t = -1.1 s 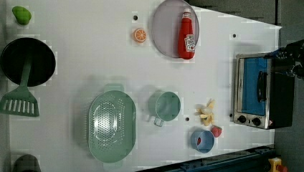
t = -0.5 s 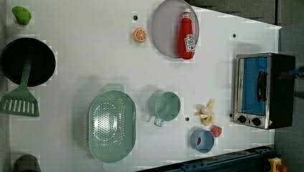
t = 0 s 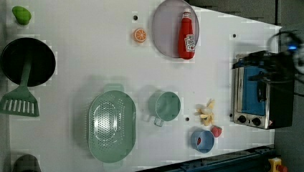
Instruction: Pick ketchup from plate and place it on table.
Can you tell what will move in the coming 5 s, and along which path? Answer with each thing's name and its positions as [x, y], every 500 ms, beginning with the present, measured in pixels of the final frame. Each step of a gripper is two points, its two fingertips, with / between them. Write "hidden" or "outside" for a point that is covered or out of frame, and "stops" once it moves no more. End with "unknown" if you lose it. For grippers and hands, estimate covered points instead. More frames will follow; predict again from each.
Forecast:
red ketchup bottle: [187, 37] [187, 37] [185, 35] [183, 34] [182, 33] [183, 30] [185, 31] [203, 28] [222, 31] [223, 50] [224, 70]
robot gripper: [233, 67]/[249, 79] [203, 69]/[220, 74] [195, 62]/[210, 65] [186, 56]/[201, 57] [177, 49]/[192, 48] [176, 45]/[191, 45] [178, 46]/[193, 45] [194, 44]/[210, 43] [212, 46]/[229, 47] [212, 65]/[230, 66] [213, 84]/[231, 85]

